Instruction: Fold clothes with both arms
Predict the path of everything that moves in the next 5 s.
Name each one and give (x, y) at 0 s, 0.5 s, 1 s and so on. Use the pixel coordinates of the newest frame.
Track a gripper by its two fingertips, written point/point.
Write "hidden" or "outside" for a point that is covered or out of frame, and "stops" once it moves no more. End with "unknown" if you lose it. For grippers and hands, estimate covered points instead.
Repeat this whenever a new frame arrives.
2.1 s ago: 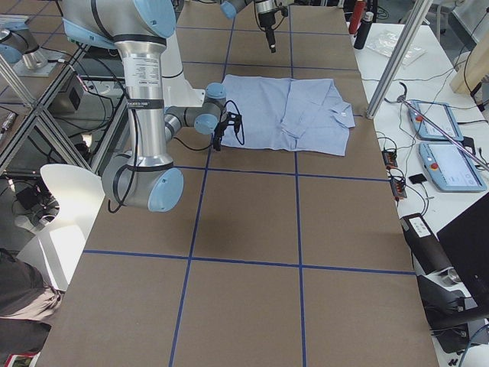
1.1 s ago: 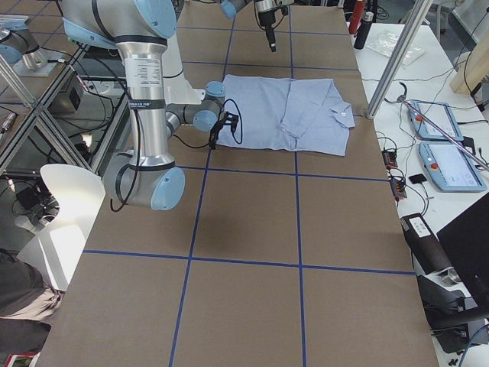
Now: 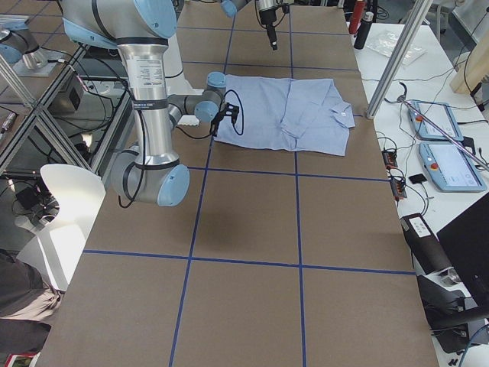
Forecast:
robot's left gripper: (273, 47)/(275, 51) (273, 48)/(275, 51) (264, 53)/(268, 58) (241, 68)/(246, 75) (234, 70)/(238, 78) (231, 72)/(234, 79) (227, 74)/(230, 80) (227, 75)/(229, 80) (227, 75)/(228, 76) (225, 68)/(225, 68) (219, 63)/(220, 63)
robot's right gripper: (215, 136)/(215, 136) (216, 135)/(216, 135) (218, 132)/(218, 132) (222, 128)/(222, 128) (224, 126)/(224, 126) (225, 125)/(225, 125) (226, 125)/(226, 125) (227, 127)/(227, 127) (228, 126)/(228, 126) (229, 124)/(229, 124) (221, 119)/(221, 119)

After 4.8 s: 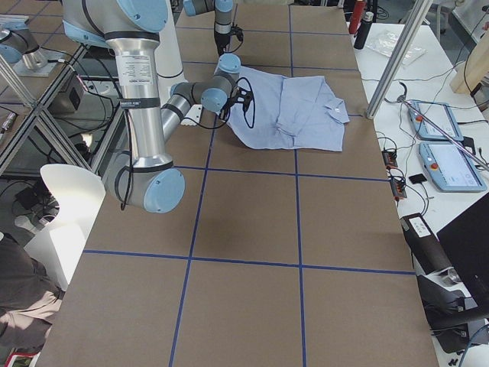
light blue shirt: (280, 109) (271, 108) (261, 107) (259, 107) (268, 108) (277, 109) (278, 109) (280, 108) stops
robot's left gripper: (222, 65)/(222, 65) (215, 63)/(215, 63) (200, 60)/(200, 60) (205, 60)/(205, 60) (234, 63)/(234, 63) (259, 64)/(259, 64) (274, 60)/(274, 60) (279, 59)/(279, 59) (289, 67)/(289, 67) (294, 66)/(294, 66) (296, 65)/(296, 66)
robot's right gripper: (225, 120)/(225, 120) (214, 120)/(214, 120) (193, 117)/(193, 117) (203, 115)/(203, 115) (242, 114)/(242, 114) (275, 120)/(275, 120) (294, 121)/(294, 121) (304, 121)/(304, 121) (307, 125)/(307, 125) (309, 129)/(309, 129) (310, 128)/(310, 128)

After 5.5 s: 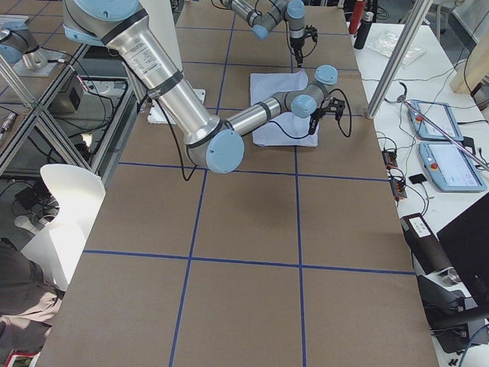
light blue shirt: (284, 109) (284, 109) (284, 109) (284, 109) (284, 109) (284, 109) (274, 117) (261, 126) (250, 132) (241, 138) (240, 138)
robot's left gripper: (297, 61)/(299, 67) (298, 50)/(301, 60) (296, 46)/(299, 55) (295, 45)/(299, 54) (295, 44)/(299, 54) (295, 44)/(298, 54) (294, 42)/(297, 52) (292, 39)/(295, 49) (290, 40)/(292, 50) (269, 56)/(272, 65) (244, 76)/(248, 83)
robot's right gripper: (312, 126)/(311, 134) (301, 124)/(299, 140) (278, 131)/(275, 147) (264, 134)/(262, 149) (260, 137)/(259, 146) (259, 141)/(259, 141) (251, 141)/(251, 141) (222, 146)/(222, 146) (195, 149)/(195, 149) (215, 130)/(214, 141) (244, 107)/(243, 126)

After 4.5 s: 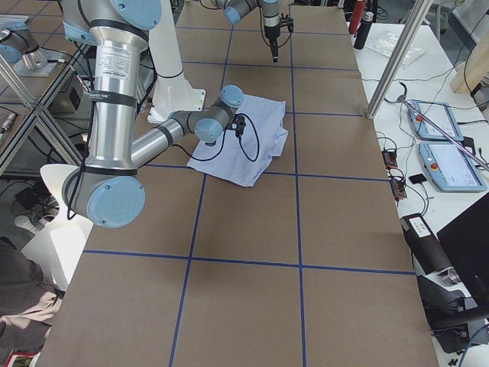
light blue shirt: (240, 138) (240, 138) (240, 138) (240, 138) (240, 138) (240, 138) (240, 138) (240, 138) (248, 132) (261, 123) (273, 115)
robot's left gripper: (268, 57)/(270, 66) (242, 77)/(246, 84) (231, 86)/(236, 94) (232, 89)/(237, 96) (233, 90)/(237, 97) (233, 91)/(237, 97) (233, 93)/(235, 96) (234, 93)/(234, 93) (249, 86)/(249, 86) (283, 77)/(283, 77) (312, 80)/(312, 80)
robot's right gripper: (218, 127)/(216, 140) (245, 106)/(244, 125) (250, 104)/(249, 123) (251, 104)/(250, 123) (251, 104)/(250, 123) (251, 105)/(251, 123) (252, 105)/(252, 124) (255, 106)/(253, 125) (257, 106)/(256, 125) (259, 105)/(258, 124) (262, 105)/(260, 124)

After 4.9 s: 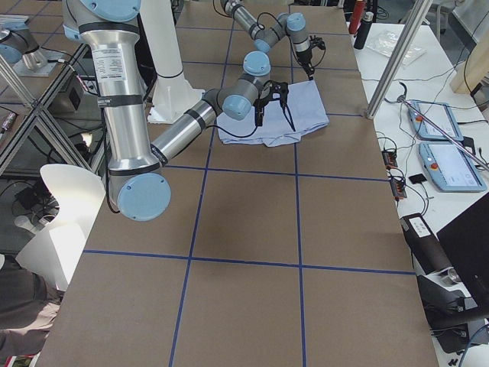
light blue shirt: (273, 115) (277, 114) (281, 113) stops
robot's left gripper: (309, 80)/(309, 80) (327, 83)/(327, 83) (331, 85)/(331, 85) (327, 78)/(331, 83) (314, 69)/(318, 74) (304, 59)/(307, 62) (283, 60)/(287, 62) (259, 69)/(264, 70) (238, 80)/(244, 83) (232, 86)/(237, 90) (232, 88)/(237, 93)
robot's right gripper: (262, 105)/(260, 124) (263, 105)/(261, 125) (264, 106)/(263, 126) (275, 106)/(274, 125) (281, 107)/(280, 125) (279, 111)/(279, 127) (267, 106)/(265, 122) (262, 101)/(259, 117) stops

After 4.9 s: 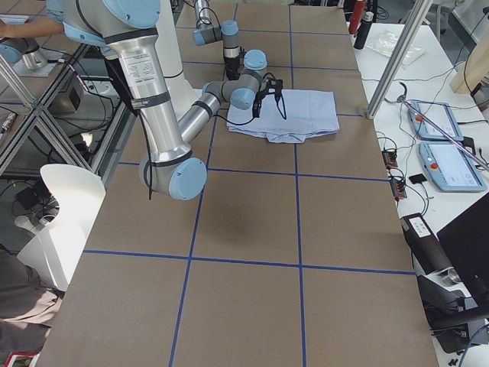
robot's right gripper: (260, 100)/(258, 117) (260, 100)/(258, 117) (260, 101)/(258, 117) (260, 101)/(257, 118) (249, 105)/(243, 120) (237, 113)/(229, 125) (235, 116)/(227, 127) (235, 117)/(228, 129) stops

